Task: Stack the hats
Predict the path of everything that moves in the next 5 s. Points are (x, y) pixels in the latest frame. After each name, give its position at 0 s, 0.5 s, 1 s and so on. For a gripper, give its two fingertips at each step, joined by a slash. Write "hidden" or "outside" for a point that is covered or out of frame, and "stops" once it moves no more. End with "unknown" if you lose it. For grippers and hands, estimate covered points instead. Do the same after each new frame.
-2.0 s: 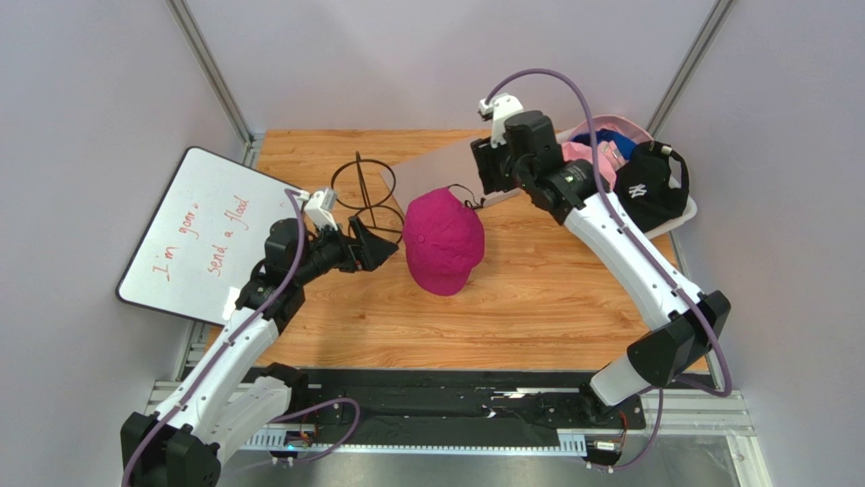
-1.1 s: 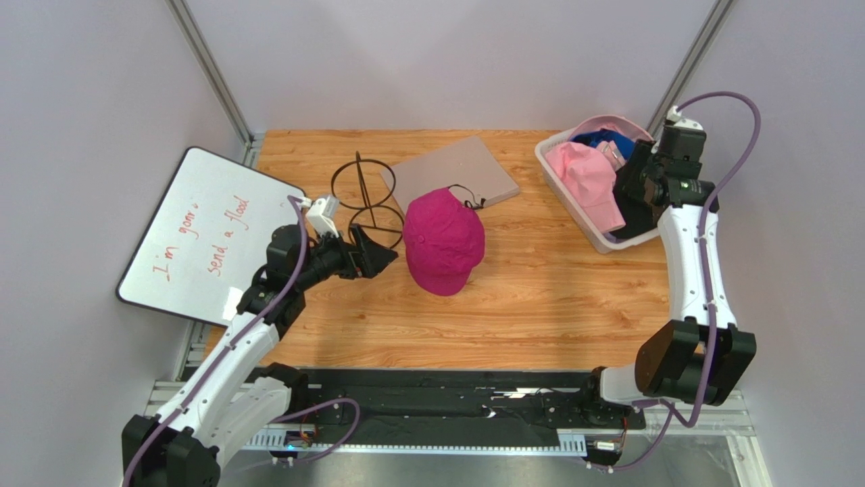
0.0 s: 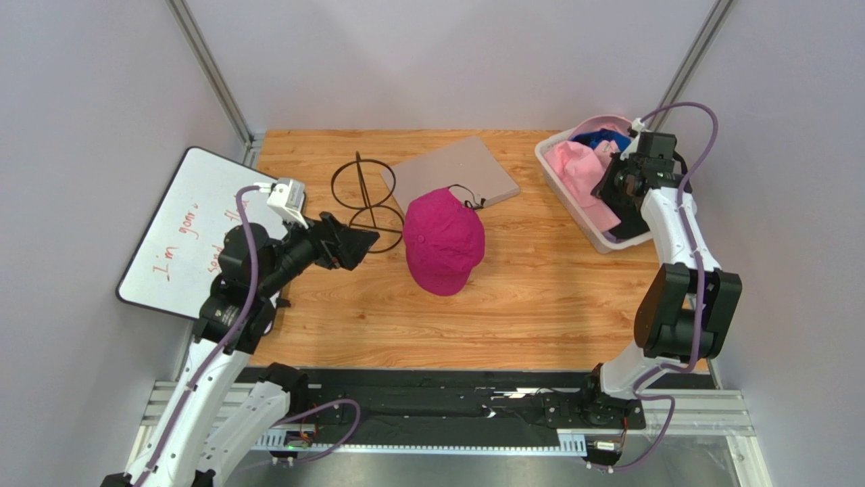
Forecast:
pink bucket hat: (584, 181) (581, 106) (471, 157) (449, 167) (451, 178) (453, 180) (450, 186) (438, 180) (343, 199) (381, 210) (370, 244)
robot's left gripper: (348, 226)/(378, 232) (366, 214)/(398, 230) (374, 195)/(411, 222) (363, 190)/(395, 220) (378, 192)/(404, 220) (374, 194)/(400, 222) (389, 186)/(411, 210) (409, 189)/(409, 189) (314, 144)/(314, 144) (344, 175)/(344, 175) (334, 206)/(334, 206)
robot's right gripper: (595, 193)/(595, 193) (590, 106)/(590, 106) (482, 113)/(482, 113) (466, 136)/(466, 136) (467, 145)/(467, 145) (468, 145)/(468, 145) (466, 148)/(466, 148) (459, 131)/(464, 131) (469, 144)/(495, 139) (419, 193)/(438, 177) (426, 215)/(434, 194)

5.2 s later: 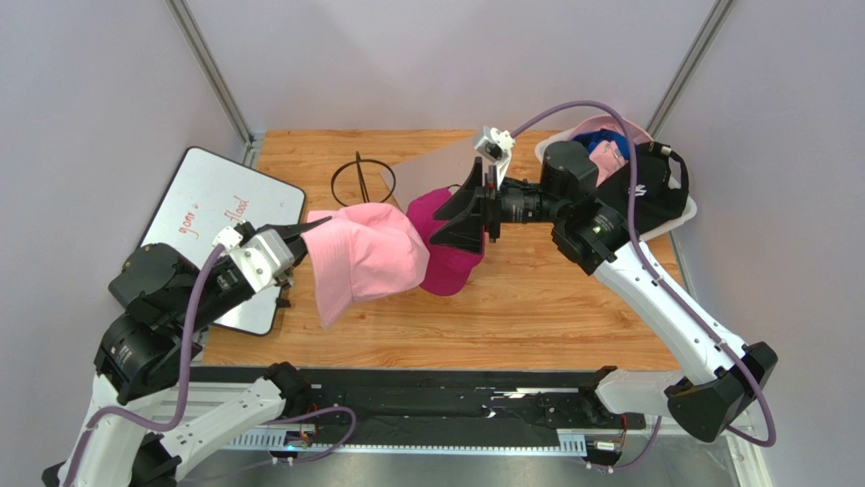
pink bucket hat: (364, 257) (355, 275) (352, 276) (367, 279) (377, 278) (371, 270) (364, 267) (386, 252) (399, 226) (381, 183) (378, 149)
robot's left gripper: (336, 218)/(336, 218) (326, 234)/(326, 234) (333, 237)/(333, 237) (344, 235)/(344, 235) (348, 226)/(348, 226) (344, 225)/(344, 225) (340, 225)/(340, 225) (336, 209)/(336, 209) (343, 177)/(345, 178) (290, 165)/(337, 181) (281, 184)/(329, 202)
robot's right gripper: (429, 239)/(432, 216) (434, 265)/(430, 236) (412, 285)/(407, 266) (401, 274)/(401, 274) (430, 246)/(432, 238) (430, 278)/(428, 247) (419, 281)/(417, 264) (419, 238)/(419, 238) (407, 183)/(407, 183) (404, 131)/(404, 131) (398, 92)/(398, 92)

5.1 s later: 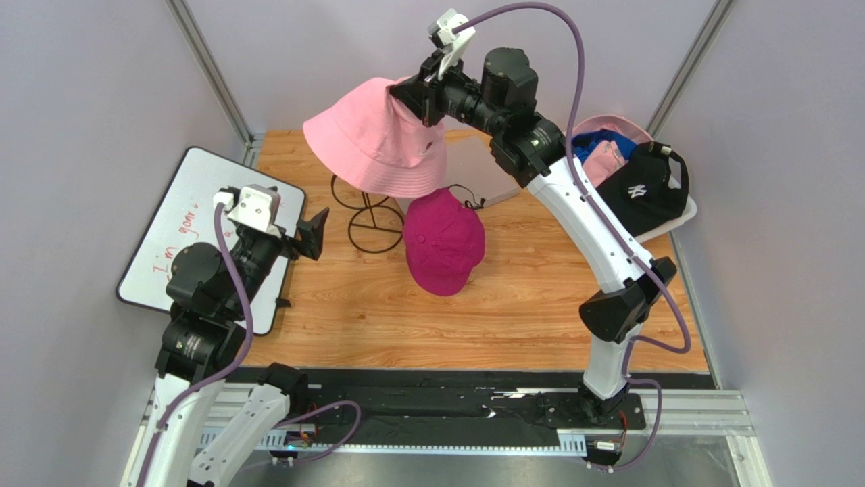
pink bucket hat: (377, 141) (360, 151) (357, 170) (356, 194) (368, 198) stops
black baseball cap: (639, 191) (639, 191) (639, 191) (639, 191) (639, 191) (639, 191) (639, 191) (639, 191) (639, 191) (640, 191) (654, 161)
robot's left gripper: (279, 187)/(328, 205) (263, 189)/(313, 202) (258, 188)/(308, 200) (259, 187)/(310, 200) (261, 187)/(311, 200) (268, 186)/(317, 200) (279, 185)/(325, 200) (284, 186)/(329, 200) (288, 188)/(332, 201) (289, 189)/(333, 201) (304, 191)/(344, 205)
robot's right gripper: (394, 89)/(394, 89) (378, 105)/(378, 105) (363, 118)/(363, 118) (335, 159)/(349, 143) (348, 158)/(370, 134) (397, 154)/(427, 135) (516, 155)/(555, 150) (605, 198)/(639, 213) (612, 201)/(643, 218) (630, 180)/(648, 191) (656, 167)/(656, 167)

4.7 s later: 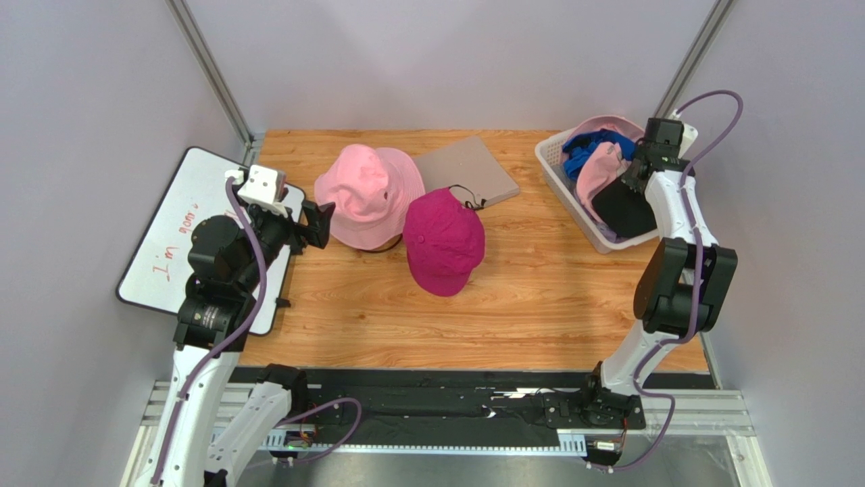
black baseball cap: (641, 191) (662, 144) (531, 158) (484, 174) (456, 178) (437, 190) (428, 187) (426, 195) (429, 230) (427, 270) (428, 264)
robot's left gripper: (289, 189)/(333, 202) (322, 191)/(357, 206) (428, 200)/(448, 225) (441, 210)/(463, 229) (428, 220)/(449, 237) (430, 212)/(449, 226) (424, 209)/(426, 210) (412, 202)/(412, 202) (402, 261)/(402, 261) (382, 301)/(382, 301) (392, 291)/(392, 291)
robot's right gripper: (639, 184)/(639, 184) (671, 139)/(671, 139) (545, 143)/(545, 143) (474, 160)/(474, 160) (462, 151)/(462, 151) (443, 167)/(443, 167) (441, 178)/(441, 178) (445, 166)/(482, 159) (502, 190)/(530, 159) (482, 230)/(494, 194) (494, 227)/(495, 222)

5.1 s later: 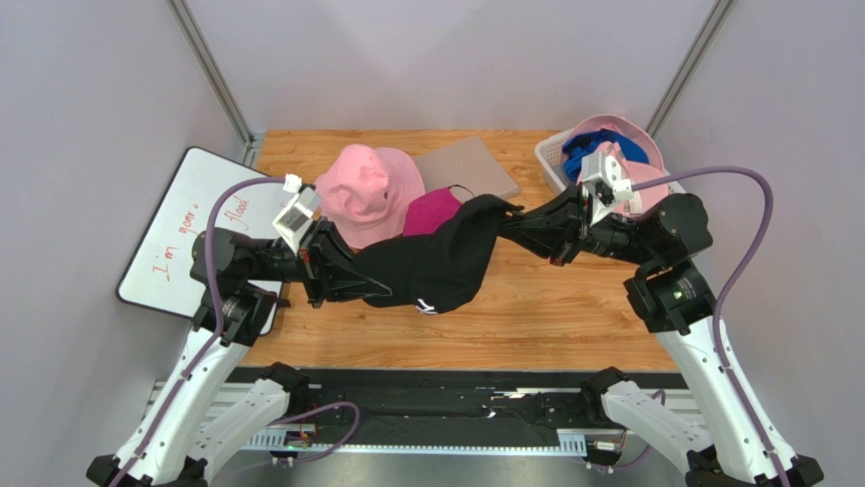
black baseball cap: (428, 261) (434, 235) (427, 225) (428, 231) (430, 231) (432, 229) (433, 228) (434, 227) (434, 227) (437, 225) (437, 218)
magenta baseball cap: (443, 241) (443, 241) (443, 241) (443, 241) (442, 240) (437, 236) (435, 234) (434, 233) (433, 233) (426, 231) (423, 227)
robot's left gripper: (392, 284)/(392, 284) (393, 251)/(393, 251) (391, 253)/(391, 253) (394, 260)/(394, 260) (398, 257)/(398, 257) (403, 255)/(403, 255) (403, 253)/(403, 253) (401, 258)/(406, 258) (390, 262)/(402, 261) (395, 256)/(395, 256) (395, 251)/(395, 251)
robot's right gripper: (496, 225)/(496, 225) (510, 207)/(510, 207) (481, 182)/(481, 182) (477, 177)/(477, 177) (476, 178)/(476, 178) (475, 179)/(481, 178) (474, 169)/(476, 169) (472, 166)/(472, 166) (470, 165)/(470, 165) (469, 166)/(469, 166) (484, 159)/(484, 159)

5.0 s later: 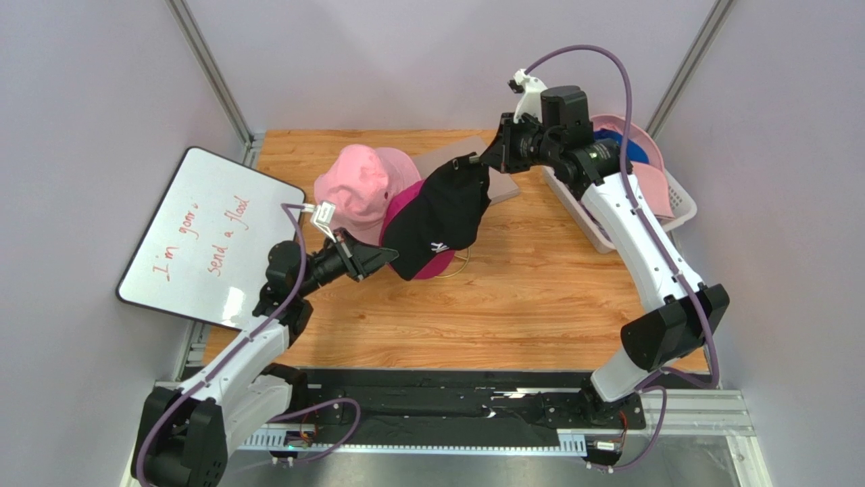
black baseball cap: (437, 218) (426, 216) (422, 218) (424, 219) (424, 217) (435, 218) (453, 228) (458, 227) stops
magenta baseball cap: (423, 227) (431, 229) (429, 226) (432, 224) (434, 221) (445, 221) (459, 232) (464, 232) (465, 231) (467, 232) (474, 233)
robot's left gripper: (395, 251)/(395, 251) (382, 250)/(382, 250) (376, 247)/(376, 247) (378, 246)/(378, 246) (380, 244)/(380, 244) (388, 239)/(388, 239) (402, 243)/(402, 243) (408, 239)/(408, 239) (409, 241)/(409, 241) (407, 250)/(414, 248) (386, 262)/(410, 258)
robot's right gripper: (484, 159)/(484, 159) (468, 158)/(468, 158) (458, 163)/(458, 163) (455, 168)/(455, 168) (454, 166)/(454, 166) (462, 174)/(462, 174) (492, 196)/(492, 196) (511, 222)/(511, 222) (519, 225)/(522, 225) (518, 224)/(543, 221) (493, 245)/(516, 239)

